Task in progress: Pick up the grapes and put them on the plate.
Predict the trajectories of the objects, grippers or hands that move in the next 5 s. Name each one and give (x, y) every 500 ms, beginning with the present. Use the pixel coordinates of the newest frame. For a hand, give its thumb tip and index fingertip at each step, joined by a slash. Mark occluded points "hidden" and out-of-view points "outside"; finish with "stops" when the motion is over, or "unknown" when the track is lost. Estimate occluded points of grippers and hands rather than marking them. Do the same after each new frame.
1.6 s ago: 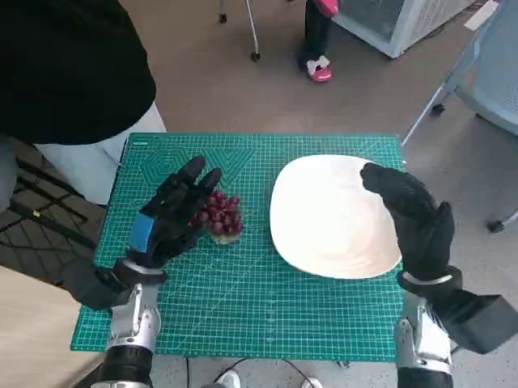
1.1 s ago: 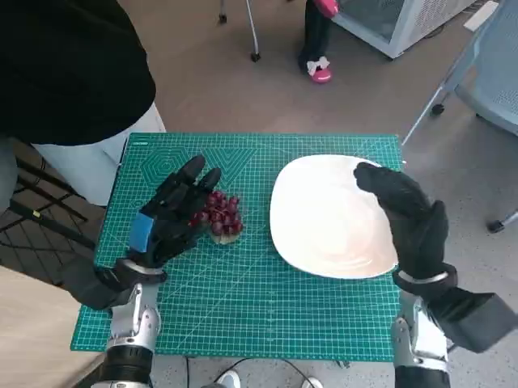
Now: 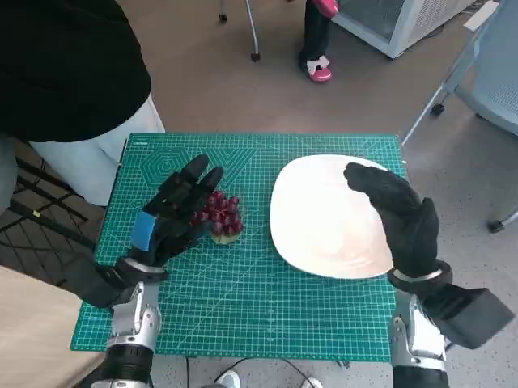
left black-gloved robot hand: (210, 225)/(220, 170) (208, 230)/(218, 168) (206, 235)/(216, 167) (204, 241)/(214, 166) (207, 236)/(222, 164) (207, 230)/(222, 164) (208, 229)/(221, 168) (209, 230)/(221, 172) (211, 226)/(223, 175) (213, 221)/(226, 179) (213, 217)/(227, 182)

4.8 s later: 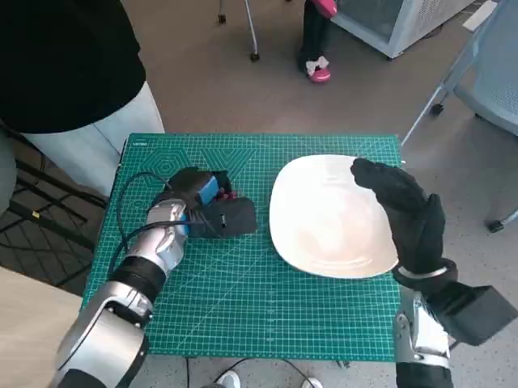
bunch of red grapes: (213, 212) (212, 211) (211, 210) (212, 207) (219, 192) (228, 183) (231, 185) (286, 178) (326, 181) (343, 194) hidden
left black-gloved robot hand: (214, 217)/(227, 181) (213, 216)/(227, 183) (212, 214)/(226, 185) (214, 211)/(228, 184) (221, 200)/(240, 167) (227, 194)/(248, 154) (230, 196)/(250, 157) (286, 187)/(307, 153) (327, 190)/(350, 160) (344, 202)/(367, 175) (347, 210)/(370, 180)
right black-gloved robot hand: (435, 196)/(355, 164) (434, 196)/(355, 164) (433, 196)/(355, 163) (433, 196)/(355, 163) (435, 196)/(355, 161) (435, 196)/(355, 162) (436, 197)/(356, 161) (456, 208)/(375, 167) (481, 217)/(398, 173) (494, 221)/(411, 176) (495, 222)/(411, 175)
bystander's bare hand: outside outside outside outside (158, 60)/(172, 72) (149, 71)/(156, 80) (161, 82)/(173, 92) (156, 83)/(169, 93) (153, 85)/(164, 97) (153, 86)/(165, 98) (117, 68)/(128, 89)

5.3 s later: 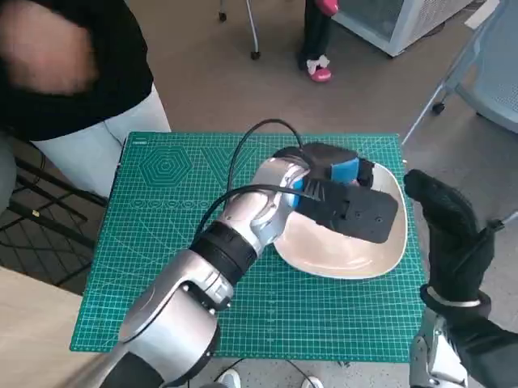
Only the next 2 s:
left black-gloved robot hand: (346, 213)/(370, 179) (333, 211)/(362, 161) (312, 204)/(336, 139) (262, 183)/(248, 117) (223, 198)/(211, 141)
right black-gloved robot hand: (494, 222)/(409, 175) (484, 222)/(402, 175) (475, 221)/(394, 173) (465, 213)/(385, 167) (456, 205)/(376, 164)

